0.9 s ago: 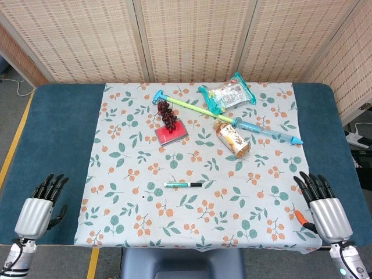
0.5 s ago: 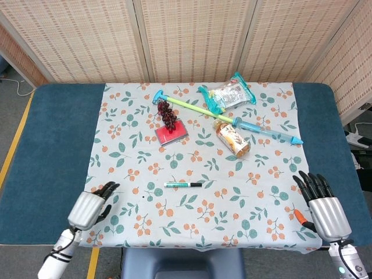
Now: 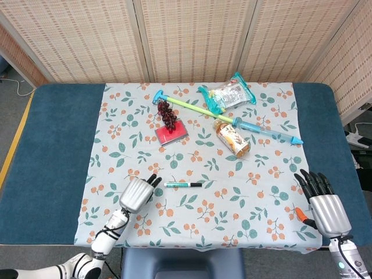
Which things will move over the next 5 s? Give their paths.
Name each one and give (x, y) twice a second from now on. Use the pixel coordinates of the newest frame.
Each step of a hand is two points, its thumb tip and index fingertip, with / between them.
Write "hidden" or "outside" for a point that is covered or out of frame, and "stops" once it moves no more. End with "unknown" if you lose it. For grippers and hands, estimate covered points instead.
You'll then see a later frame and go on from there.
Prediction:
green and white marker body: (178, 185) (178, 185) (178, 185) (179, 186) (177, 186) (175, 186) (173, 188) (175, 193) (177, 195) (179, 197) (179, 199)
black marker cap: (196, 185) (196, 185) (196, 185) (196, 185) (195, 186) (193, 186) (192, 188) (194, 192) (197, 195) stops
left robot hand: (152, 192)/(161, 178) (165, 190)/(173, 179) (171, 189)/(178, 180) (173, 189)/(180, 182) (171, 189)/(177, 181) (168, 190)/(174, 181) (166, 192)/(172, 183) (169, 196)/(174, 187) (171, 199)/(176, 190) (172, 200)/(177, 191) (172, 202)/(178, 193)
right robot hand: (296, 208)/(295, 174) (298, 207)/(296, 173) (299, 206)/(297, 171) (299, 205)/(298, 171) (297, 205)/(296, 171) (258, 206)/(255, 181) (223, 201)/(219, 186) (207, 200)/(204, 189) (200, 201)/(198, 191) (197, 201)/(195, 193) (197, 201)/(195, 194)

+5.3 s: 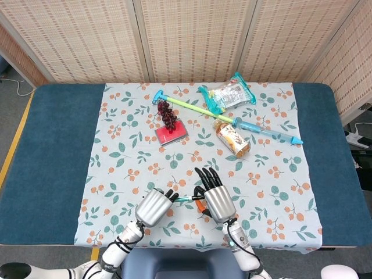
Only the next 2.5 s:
green and white marker body: (179, 199) (179, 198) (179, 196) (170, 193) (158, 198) (155, 206)
black marker cap: (198, 198) (200, 195) (203, 191) (211, 191) (213, 191) (211, 188)
left robot hand: (172, 203)/(178, 194) (172, 201)/(177, 193) (171, 199)/(177, 191) (161, 197)/(167, 187) (151, 197)/(160, 183) (149, 198)/(163, 177)
right robot hand: (196, 201)/(195, 194) (199, 198)/(198, 192) (202, 195)/(201, 188) (210, 195)/(209, 188) (214, 196)/(211, 182) (216, 194)/(210, 171)

